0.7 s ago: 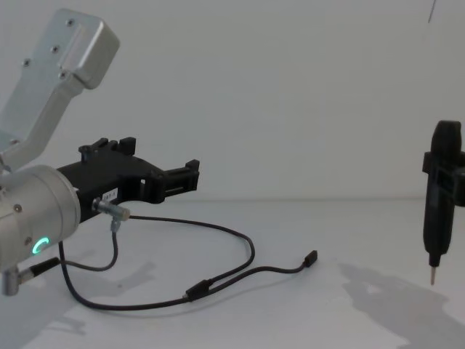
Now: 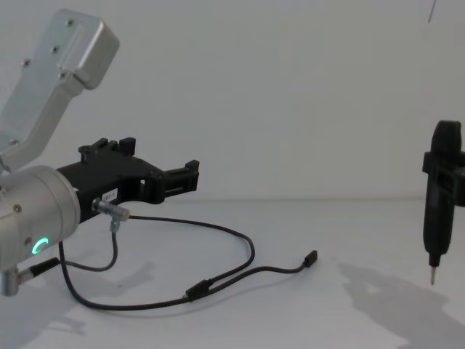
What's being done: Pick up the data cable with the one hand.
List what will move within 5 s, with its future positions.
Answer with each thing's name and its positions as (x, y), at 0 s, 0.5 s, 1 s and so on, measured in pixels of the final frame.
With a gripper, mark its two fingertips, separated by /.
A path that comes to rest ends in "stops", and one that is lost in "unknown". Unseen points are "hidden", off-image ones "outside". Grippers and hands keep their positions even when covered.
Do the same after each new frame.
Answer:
left gripper: (195, 177)/(129, 147) (204, 214)/(143, 182) (213, 250)/(157, 217) (222, 278)/(170, 244) (231, 292)/(182, 256) (241, 305)/(194, 269) (254, 306)/(208, 270) (268, 299)/(222, 262) (273, 301)/(238, 272) (276, 304)/(254, 287) (268, 297)/(256, 287)

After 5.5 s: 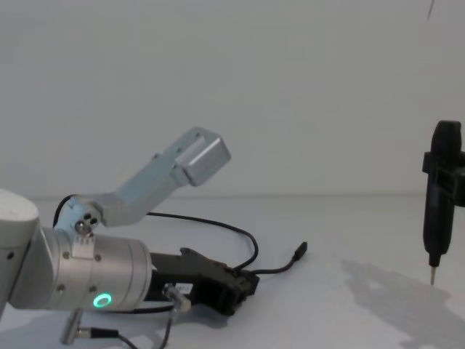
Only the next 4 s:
black data cable: (174, 260) (182, 262) (181, 269) (180, 275) (179, 277) stops
black test pen: (441, 196) (441, 196) (440, 195) (424, 184) (386, 166) (355, 172) (348, 176) (341, 181) (335, 186)
left gripper: (254, 284)/(248, 278) (260, 267)/(254, 260) (253, 275)/(246, 267) (248, 280)/(240, 271) (245, 281)/(238, 273) stops
right gripper: (426, 163)/(447, 159) (426, 163)/(447, 159) (426, 162)/(446, 158) (411, 150)/(432, 148) (376, 130)/(399, 130) (347, 135)/(368, 135) (340, 141)/(361, 141) (333, 146)/(354, 146) (327, 152)/(347, 152)

